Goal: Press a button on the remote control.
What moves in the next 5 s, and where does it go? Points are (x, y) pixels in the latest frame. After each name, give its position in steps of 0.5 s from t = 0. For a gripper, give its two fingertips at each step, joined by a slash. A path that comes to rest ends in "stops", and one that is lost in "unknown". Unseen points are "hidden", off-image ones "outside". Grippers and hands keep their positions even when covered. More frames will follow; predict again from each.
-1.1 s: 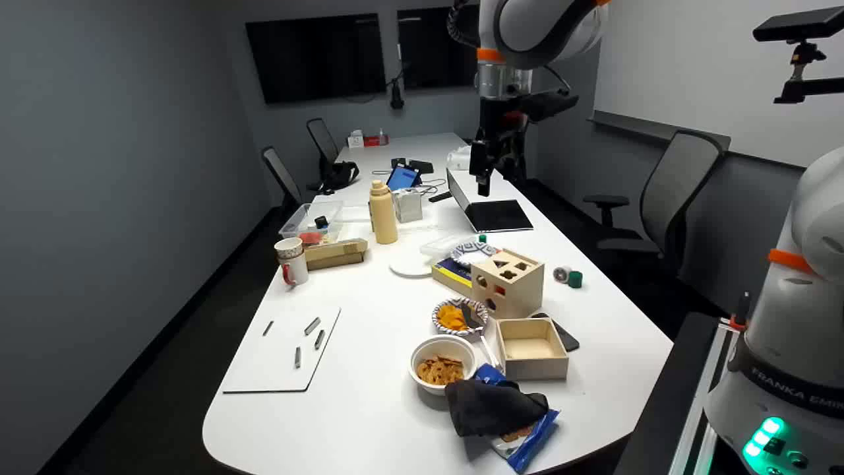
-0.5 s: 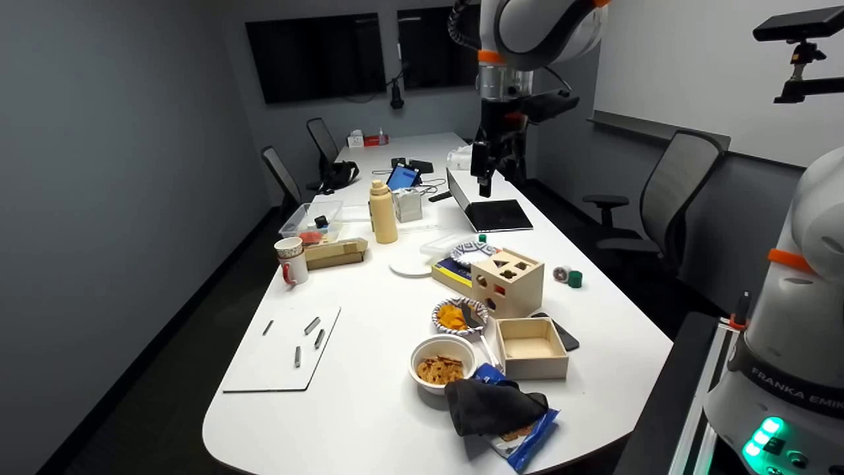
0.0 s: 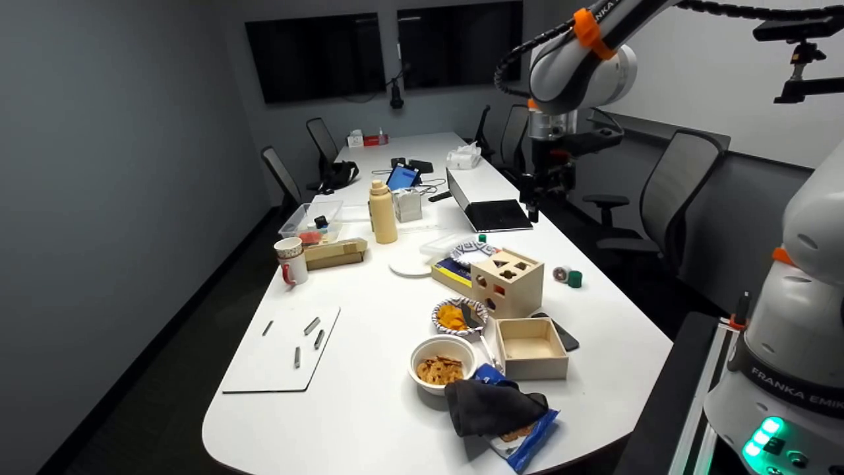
gripper: (559, 210)/(534, 221) (570, 243)/(546, 252) (573, 274)/(549, 282) (569, 298)/(560, 301) (554, 309)/(554, 309) (550, 319)/(550, 319) (546, 321)/(546, 321) (547, 322)/(546, 323) (546, 322)/(545, 322) (546, 322)/(545, 322) (545, 315)/(545, 315)

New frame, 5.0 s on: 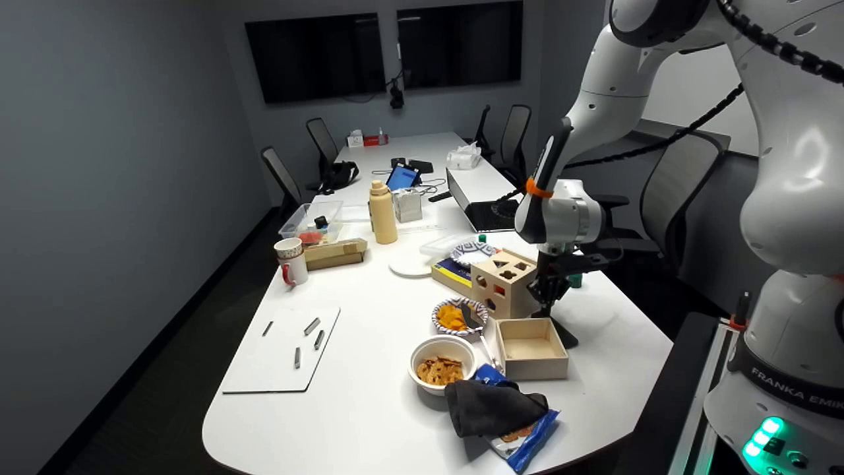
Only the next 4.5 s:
gripper: (545, 315)/(545, 315) (546, 290)/(545, 290) (551, 263)/(537, 267) (554, 247)/(528, 255) stops

